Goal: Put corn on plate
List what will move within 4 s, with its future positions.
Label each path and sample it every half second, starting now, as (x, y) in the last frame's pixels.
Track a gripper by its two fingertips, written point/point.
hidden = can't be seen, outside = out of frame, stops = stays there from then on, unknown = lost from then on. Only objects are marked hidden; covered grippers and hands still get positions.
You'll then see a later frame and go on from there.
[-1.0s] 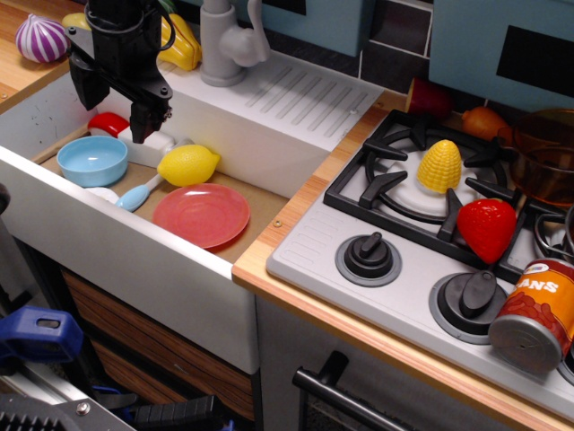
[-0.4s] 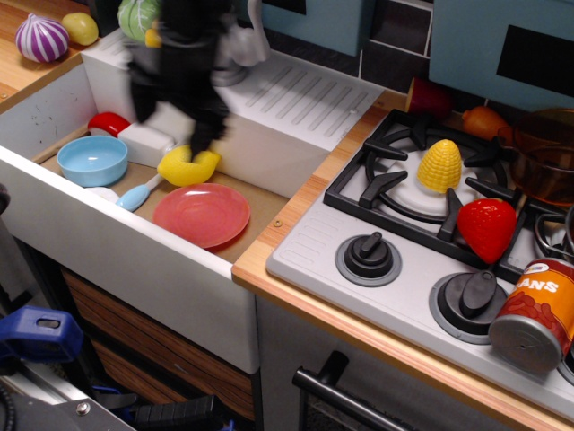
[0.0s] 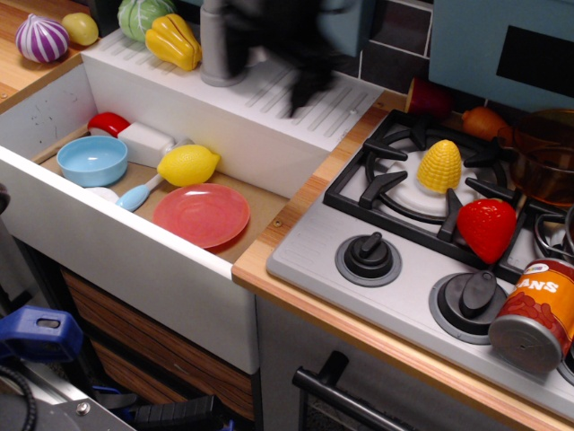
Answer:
yellow toy corn: (439, 167) (439, 167) (439, 167) (439, 167) (439, 167) (438, 151) (426, 68) (251, 133) (187, 163)
black robot gripper: (233, 77)/(292, 116) (371, 93)/(433, 134) (415, 132)/(478, 170) (403, 147)/(462, 186) (403, 154)/(460, 194) (425, 138)/(463, 163) (415, 56)/(452, 79) (243, 117)/(274, 143) (182, 148)/(206, 171)

